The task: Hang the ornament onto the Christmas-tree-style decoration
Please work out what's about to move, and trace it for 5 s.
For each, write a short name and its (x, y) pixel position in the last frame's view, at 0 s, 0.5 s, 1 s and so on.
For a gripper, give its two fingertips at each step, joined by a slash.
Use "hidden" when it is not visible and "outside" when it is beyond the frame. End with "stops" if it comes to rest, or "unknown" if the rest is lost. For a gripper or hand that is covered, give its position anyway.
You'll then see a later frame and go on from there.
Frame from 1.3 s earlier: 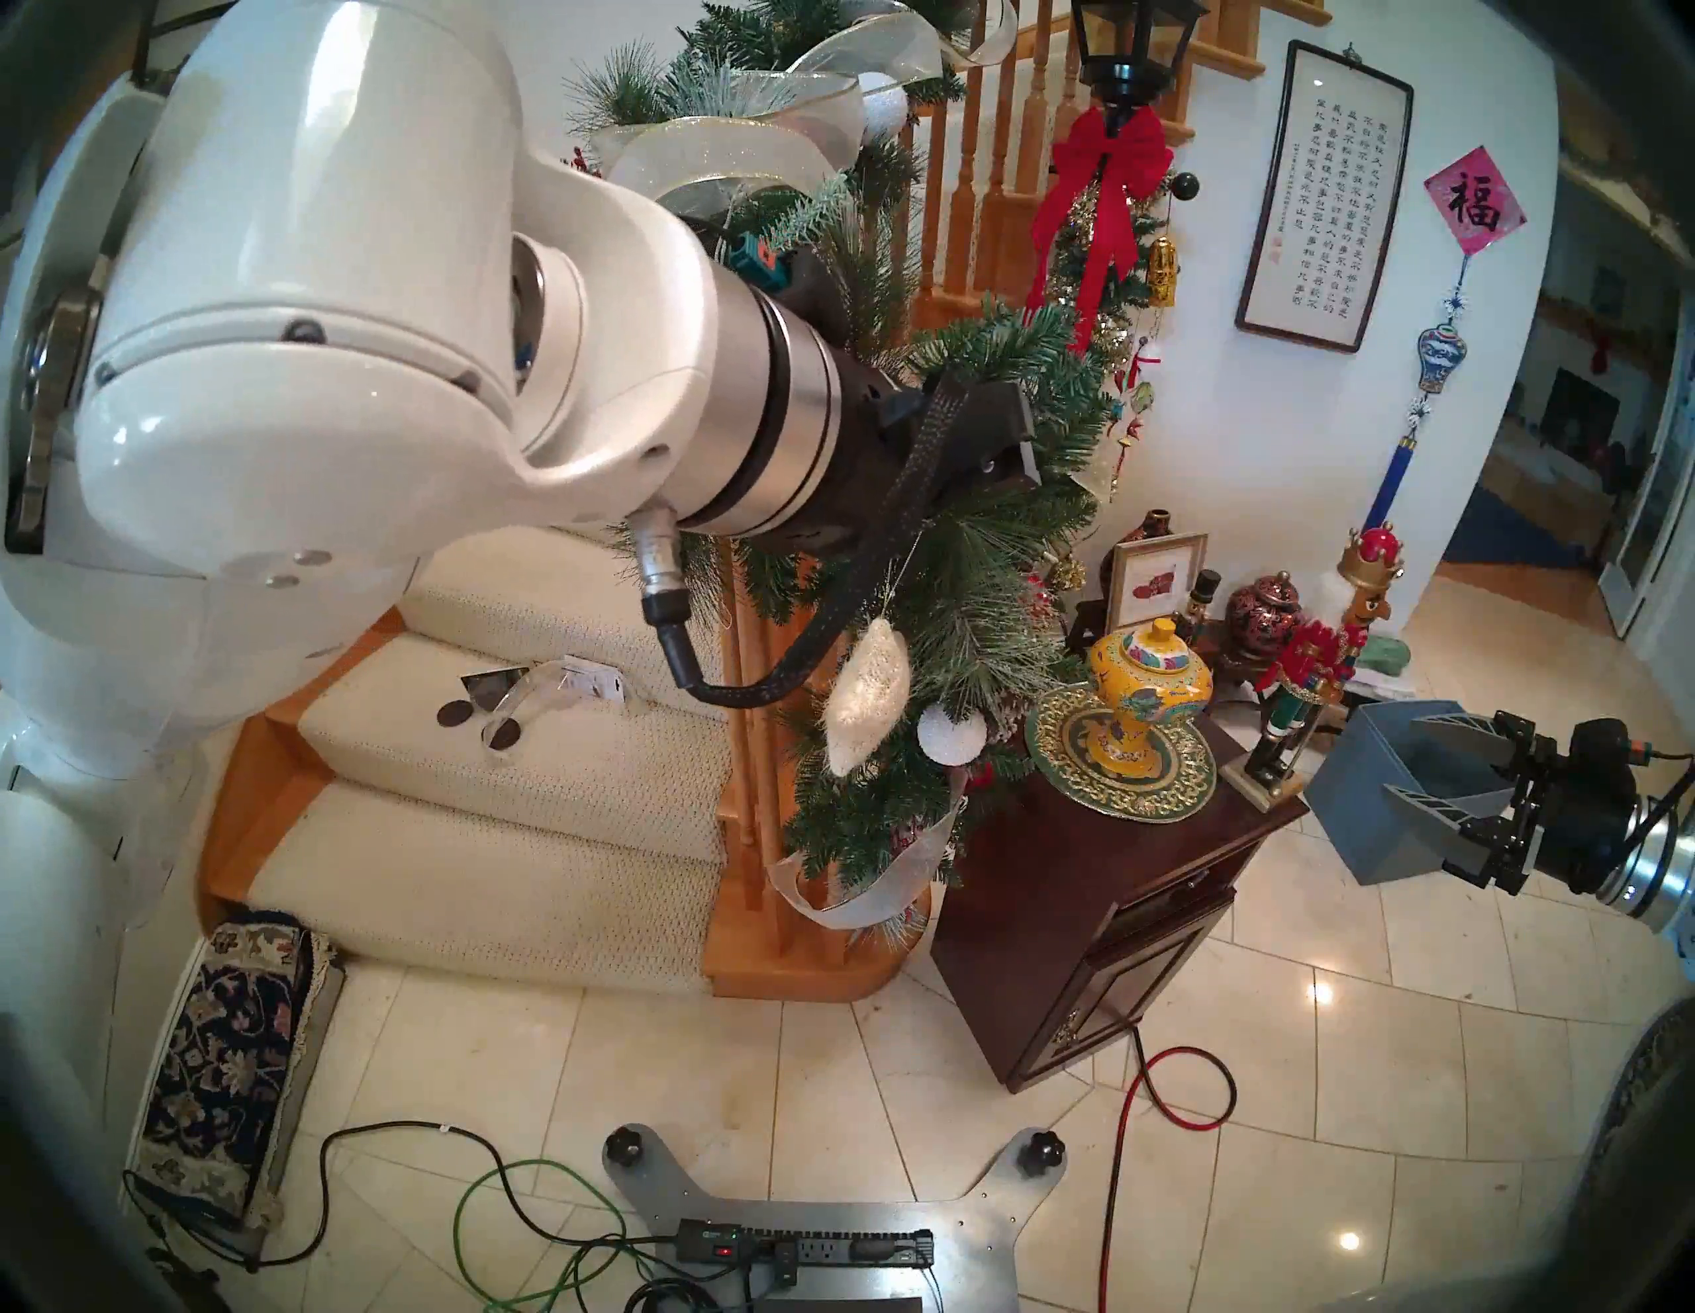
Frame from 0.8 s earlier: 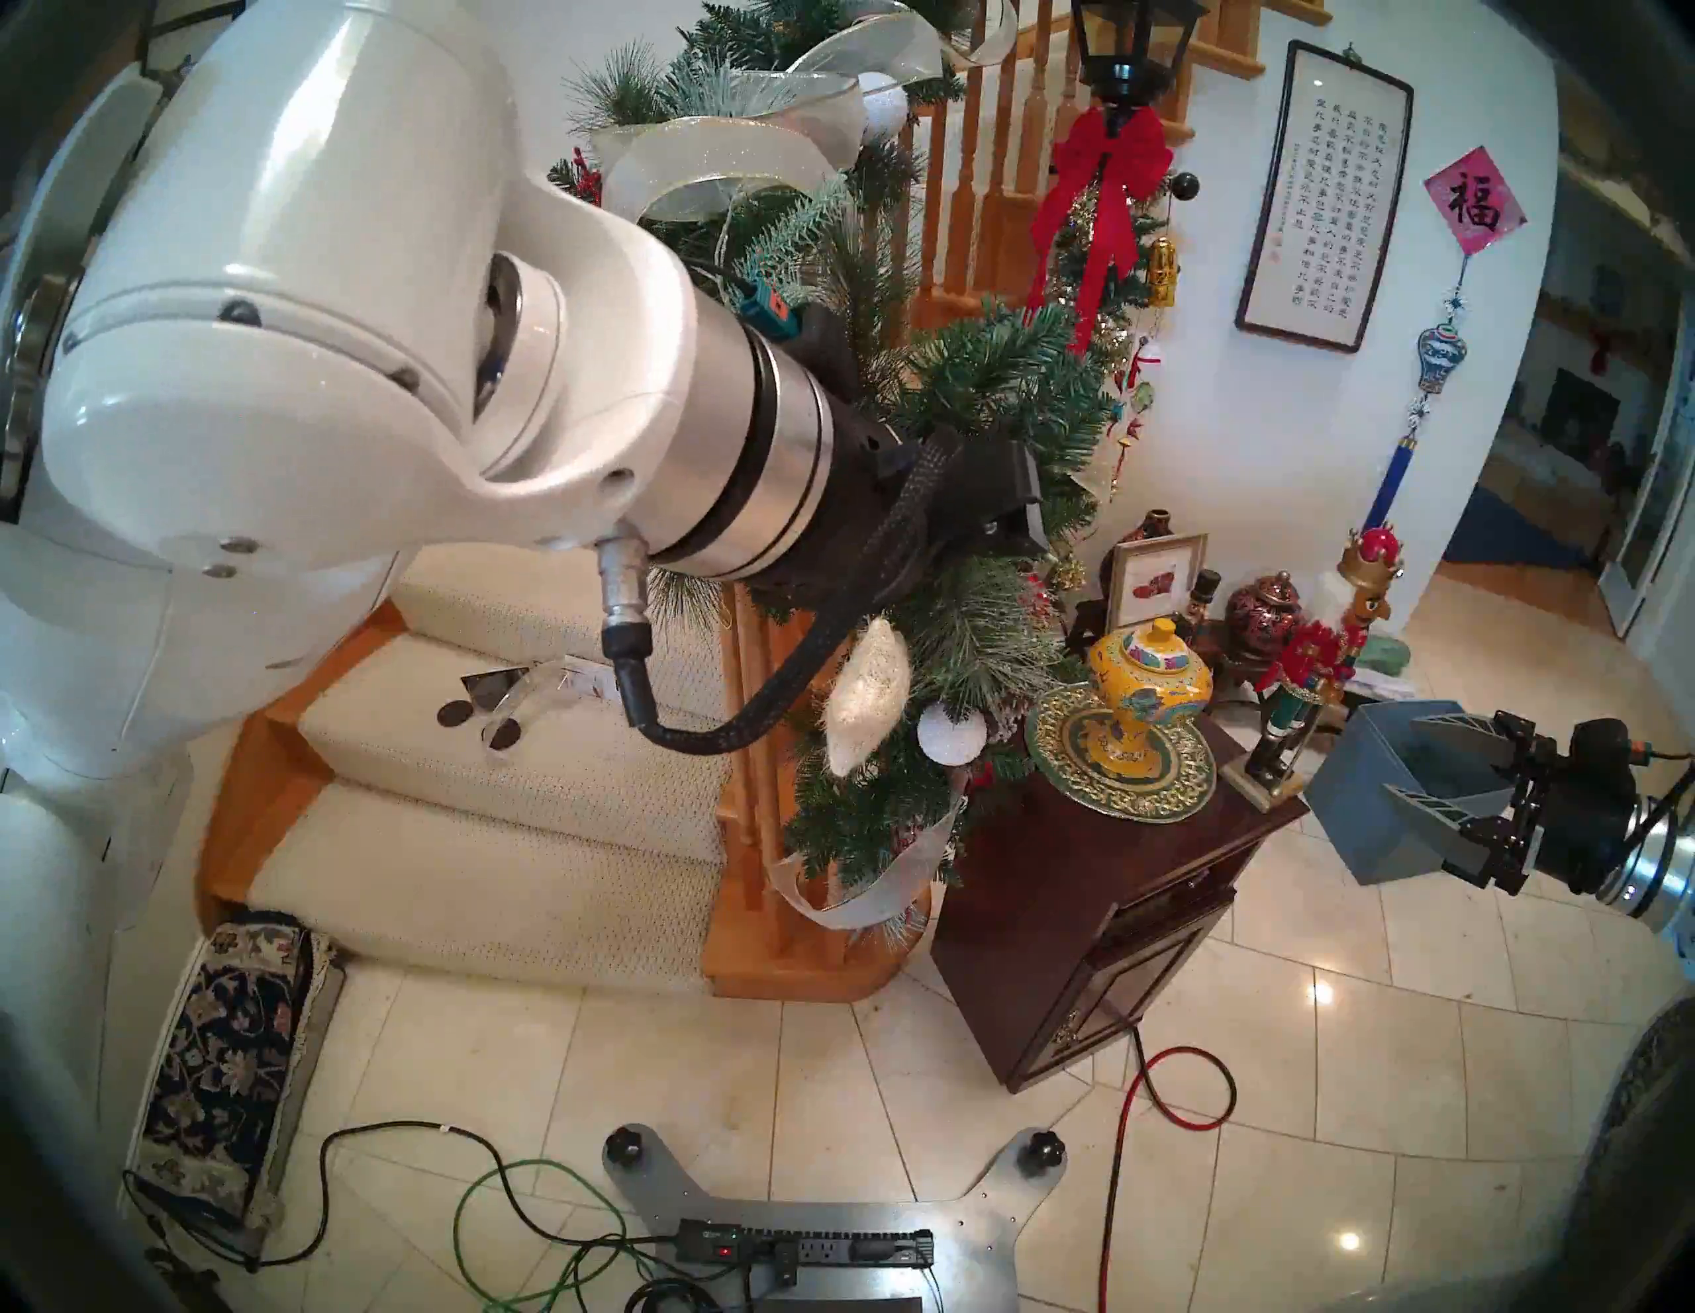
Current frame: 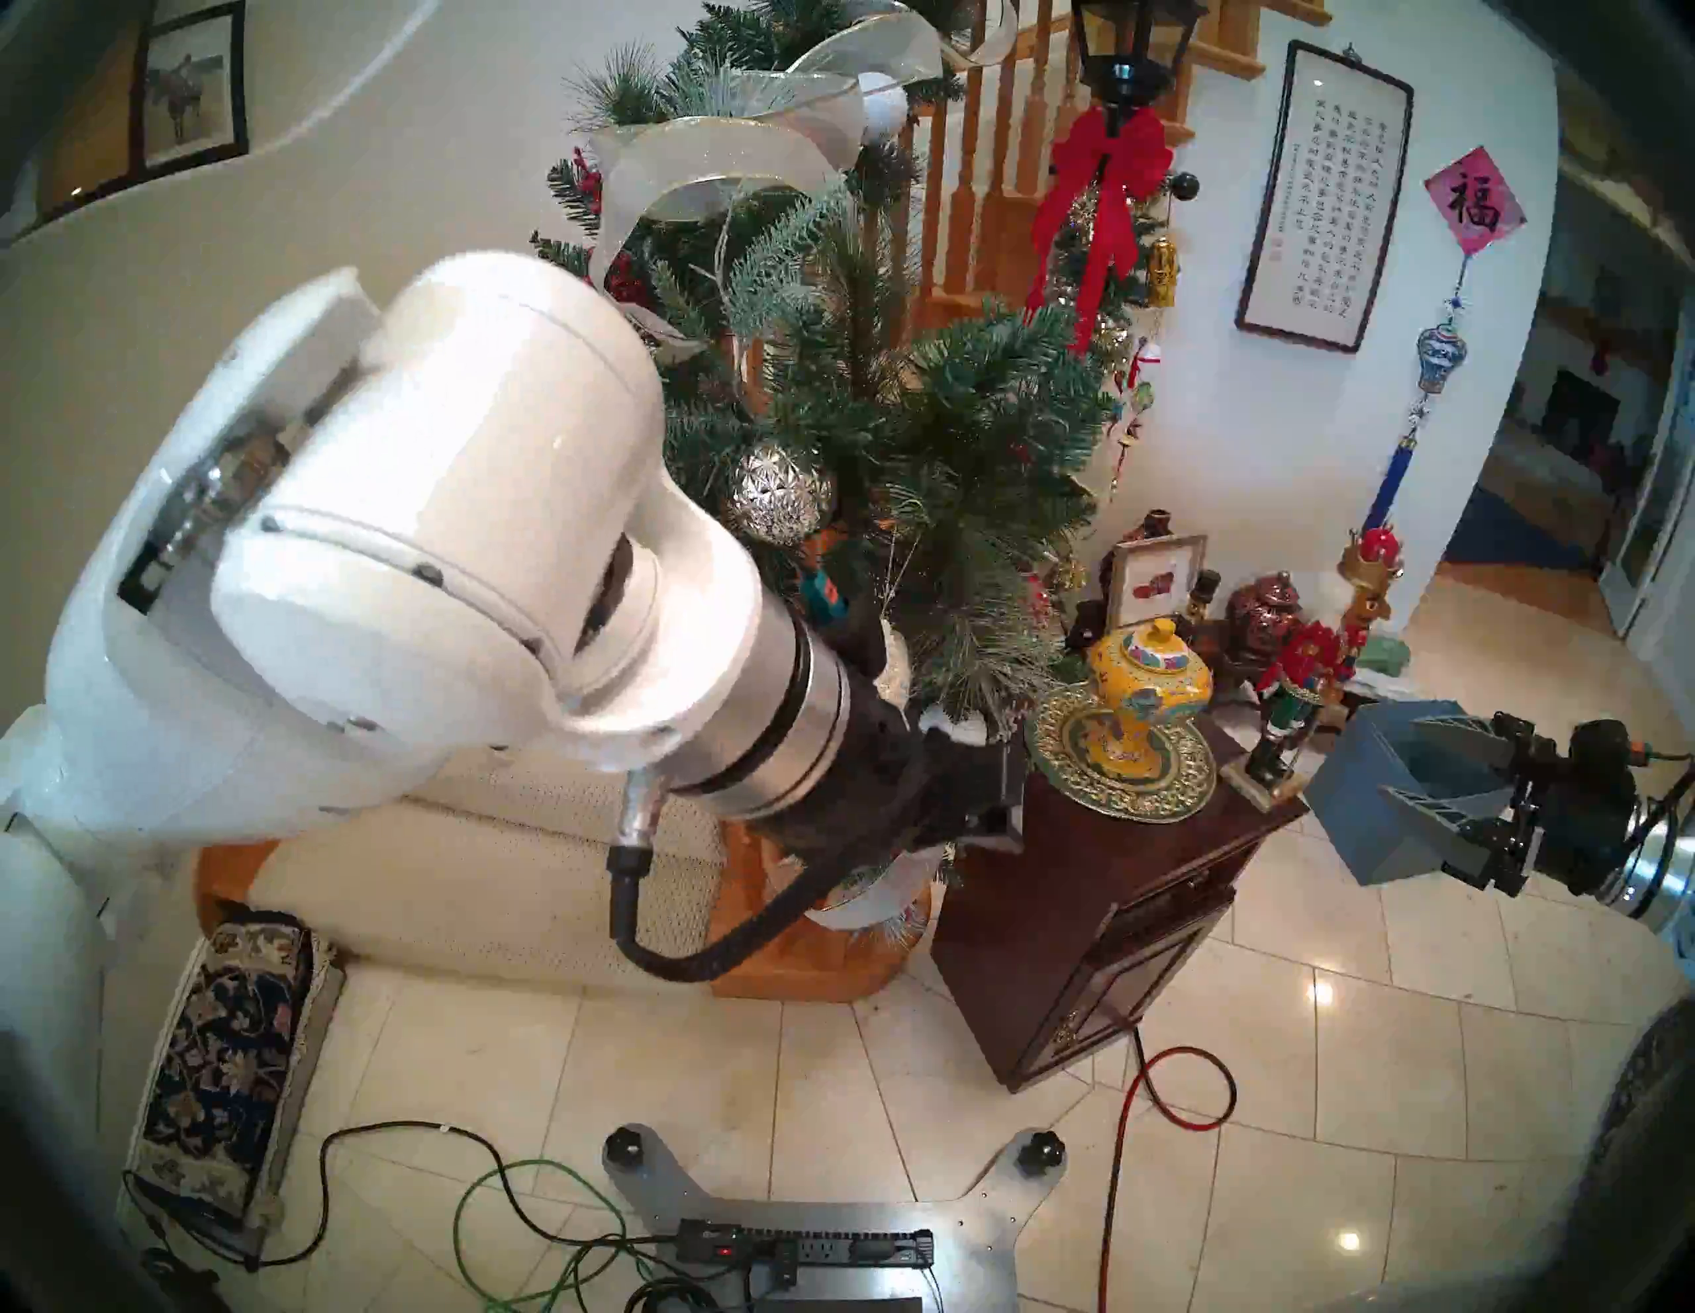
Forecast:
robot's left gripper: (846, 811)/(975, 811) (828, 980)/(950, 998) (754, 997)/(863, 1019) (702, 979)/(800, 1006) (664, 960)/(758, 990) (666, 904)/(759, 925) (702, 900)/(792, 920) (716, 864)/(804, 884) (721, 848)/(806, 872) (721, 859)/(802, 891) (698, 910)/(776, 950)

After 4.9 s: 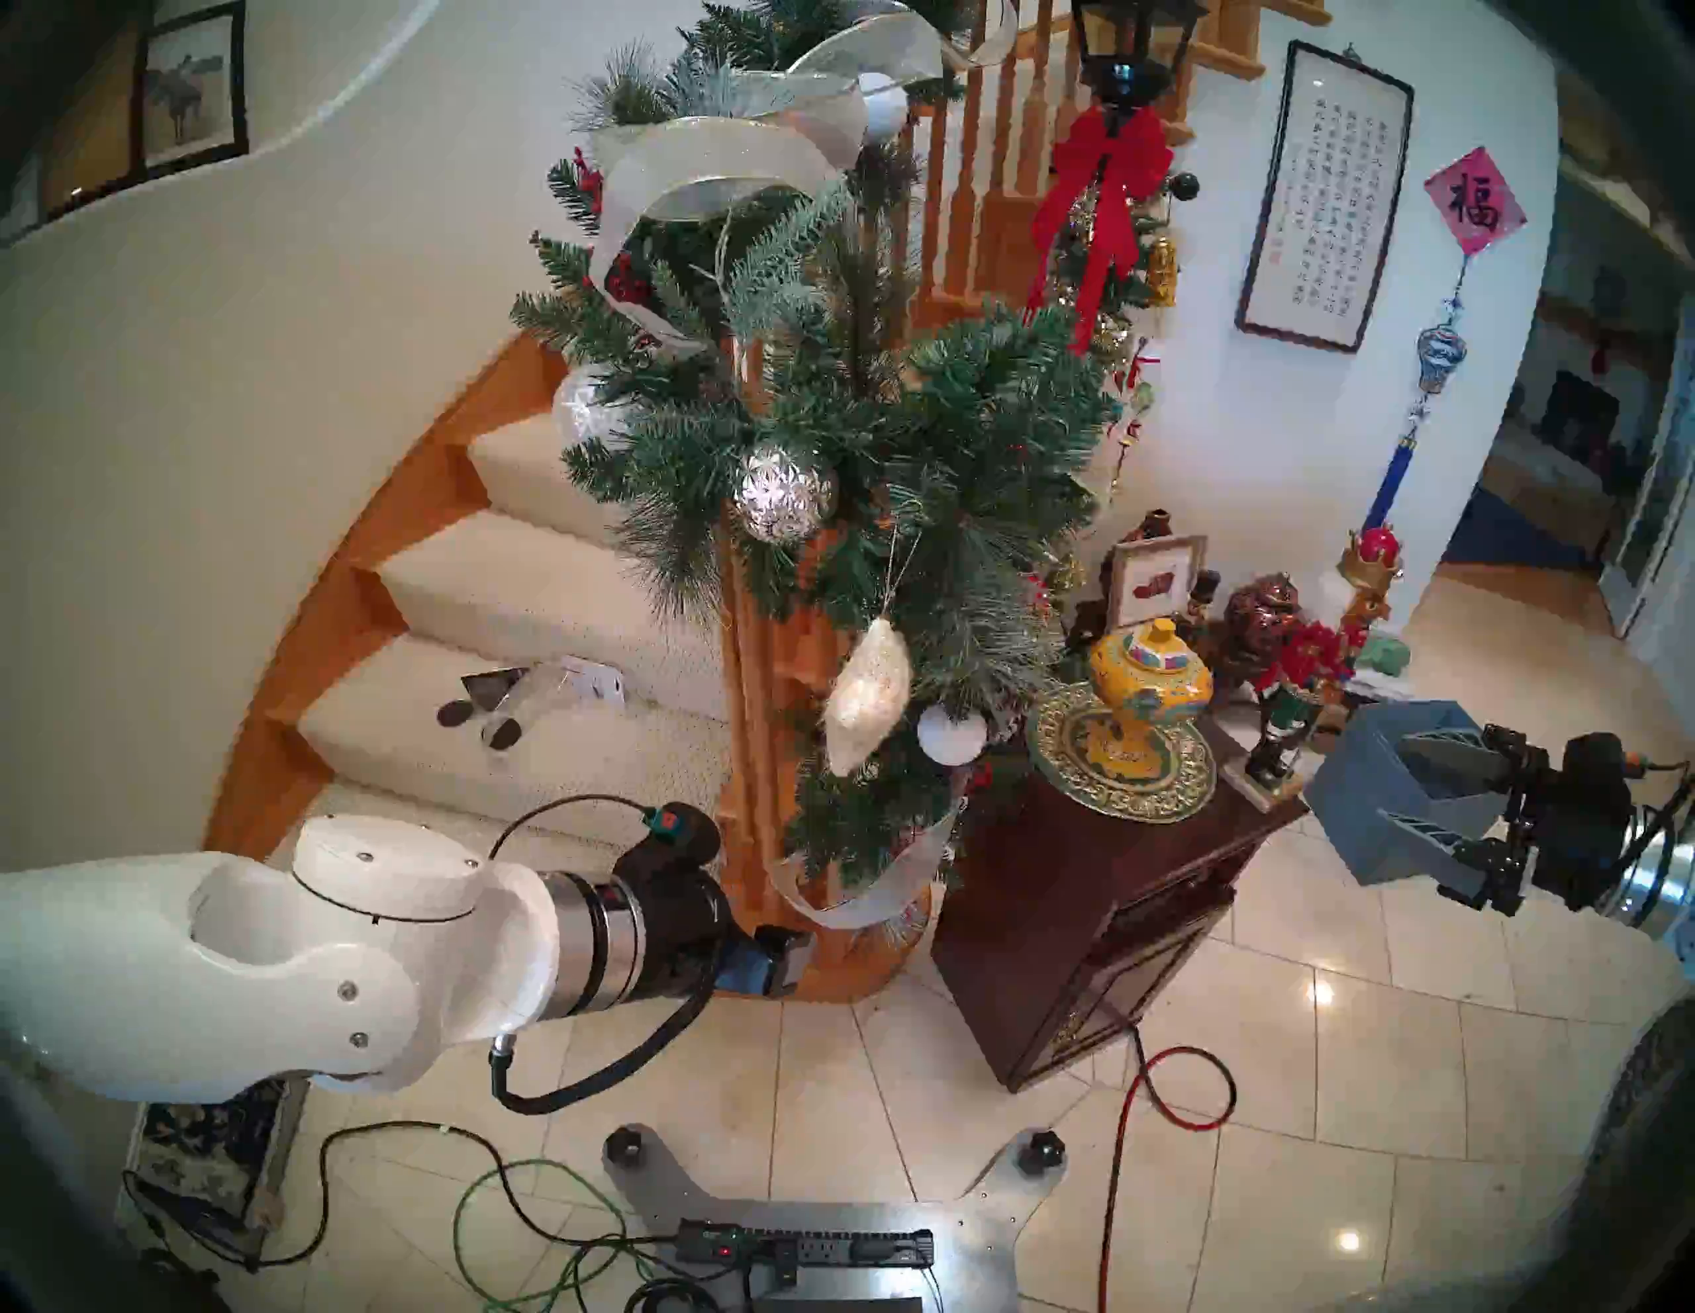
robot's left gripper: (704, 899)/(782, 937) (682, 950)/(758, 996) (678, 954)/(753, 1003) (649, 892)/(721, 940) (641, 828)/(711, 873) (663, 804)/(728, 855) (696, 788)/(755, 852) (695, 785)/(745, 860) (671, 778)/(716, 858) (646, 791)/(689, 874) (629, 788)/(673, 870)

